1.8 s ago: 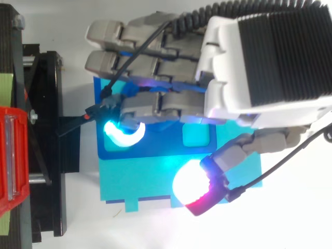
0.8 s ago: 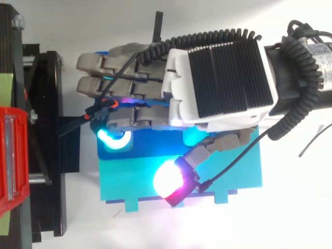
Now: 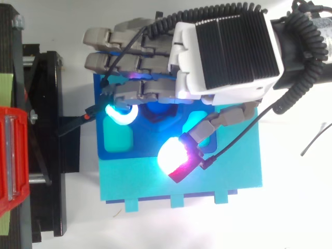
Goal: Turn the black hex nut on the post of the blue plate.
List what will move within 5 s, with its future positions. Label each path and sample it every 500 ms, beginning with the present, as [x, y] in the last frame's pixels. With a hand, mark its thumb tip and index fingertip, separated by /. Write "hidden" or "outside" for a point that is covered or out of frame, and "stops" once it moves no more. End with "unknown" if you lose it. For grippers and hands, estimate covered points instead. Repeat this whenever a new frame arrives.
five-fingered robot hand: [169, 162]/[121, 116] [173, 147]/[125, 101] [172, 148]/[117, 101] [172, 149]/[110, 101] [172, 165]/[106, 122] [173, 179]/[109, 138] [175, 174]/[117, 130] [177, 161]/[125, 115] [182, 143]/[129, 97] [189, 123]/[133, 77] [175, 160]/[118, 110]

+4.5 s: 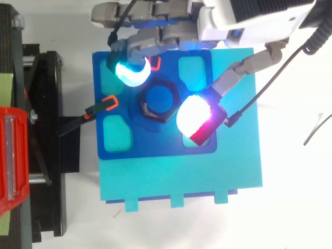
five-fingered robot hand: [189, 123]/[133, 77] [175, 160]/[118, 110] [173, 189]/[115, 140] [179, 179]/[119, 141] [179, 171]/[118, 138] [179, 167]/[118, 134] [177, 166]/[119, 129] [176, 161]/[121, 115] [182, 154]/[128, 109] [186, 138]/[131, 93] [190, 122]/[134, 77]

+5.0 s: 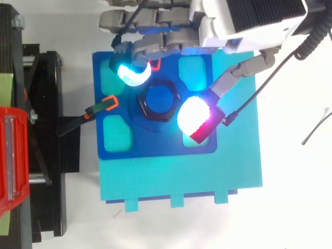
five-fingered robot hand: [190, 122]/[134, 77] [182, 157]/[120, 108] [181, 176]/[120, 129] [185, 182]/[127, 138] [188, 172]/[130, 130] [190, 161]/[131, 121] [191, 152]/[129, 112] [192, 145]/[130, 105] [196, 133]/[132, 92] [197, 126]/[132, 85] [197, 120]/[132, 77]

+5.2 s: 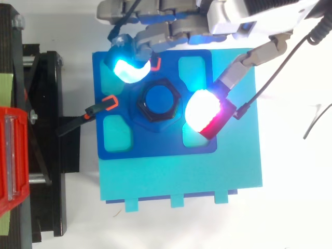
five-fingered robot hand: [198, 118]/[132, 74] [190, 139]/[124, 103] [184, 148]/[120, 115] [179, 149]/[118, 118] [176, 149]/[117, 119] [181, 149]/[120, 114] [182, 146]/[123, 104] [186, 135]/[127, 92] [191, 121]/[132, 79] [195, 111]/[136, 70] [187, 138]/[123, 93]

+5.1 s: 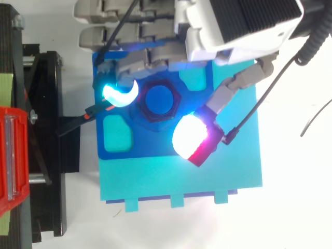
five-fingered robot hand: [186, 144]/[120, 98] [186, 146]/[122, 101] [186, 149]/[124, 105] [186, 151]/[127, 109] [193, 132]/[133, 91] [199, 117]/[137, 77] [198, 121]/[134, 82] [190, 142]/[126, 114] [187, 143]/[124, 119] [184, 144]/[121, 125] [182, 147]/[119, 129]

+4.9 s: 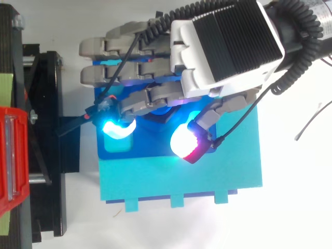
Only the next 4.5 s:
five-fingered robot hand: [182, 145]/[119, 129] [183, 154]/[120, 127] [184, 156]/[126, 115] [184, 140]/[126, 99] [188, 123]/[131, 83] [189, 117]/[129, 74] [181, 141]/[118, 100] [177, 151]/[114, 129] [176, 154]/[116, 135] [179, 162]/[122, 125]

